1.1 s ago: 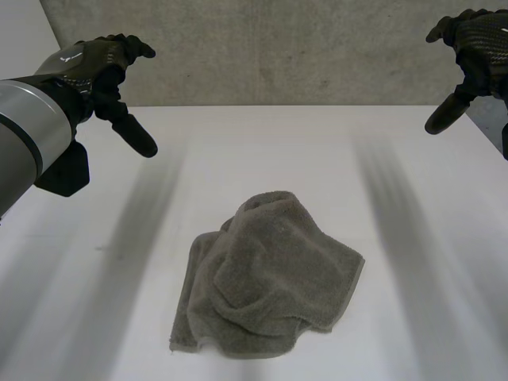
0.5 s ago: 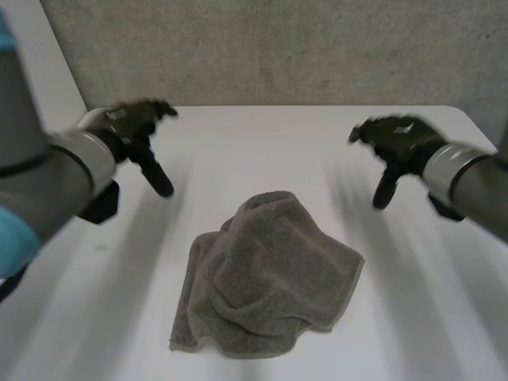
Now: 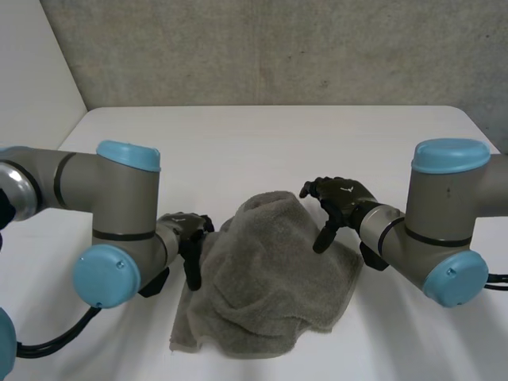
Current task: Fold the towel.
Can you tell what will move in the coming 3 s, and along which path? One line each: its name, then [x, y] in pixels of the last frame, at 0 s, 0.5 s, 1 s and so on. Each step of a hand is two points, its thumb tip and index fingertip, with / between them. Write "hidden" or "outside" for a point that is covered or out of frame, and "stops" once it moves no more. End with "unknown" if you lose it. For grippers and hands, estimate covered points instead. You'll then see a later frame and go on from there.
gray towel: [261, 278] [268, 206] [278, 238] [288, 271] [296, 278] [305, 278] [304, 273]
left robot hand: [194, 287]/[212, 230] [199, 176]/[211, 157] [183, 228]/[193, 210] [166, 280]/[174, 263] [167, 264]/[181, 216] [171, 231]/[194, 144] [220, 245]/[243, 195]
right robot hand: [317, 250]/[302, 196] [315, 152]/[301, 133] [347, 201]/[335, 184] [379, 251]/[369, 234] [396, 272]/[371, 227] [410, 287]/[365, 206] [397, 346]/[345, 270]

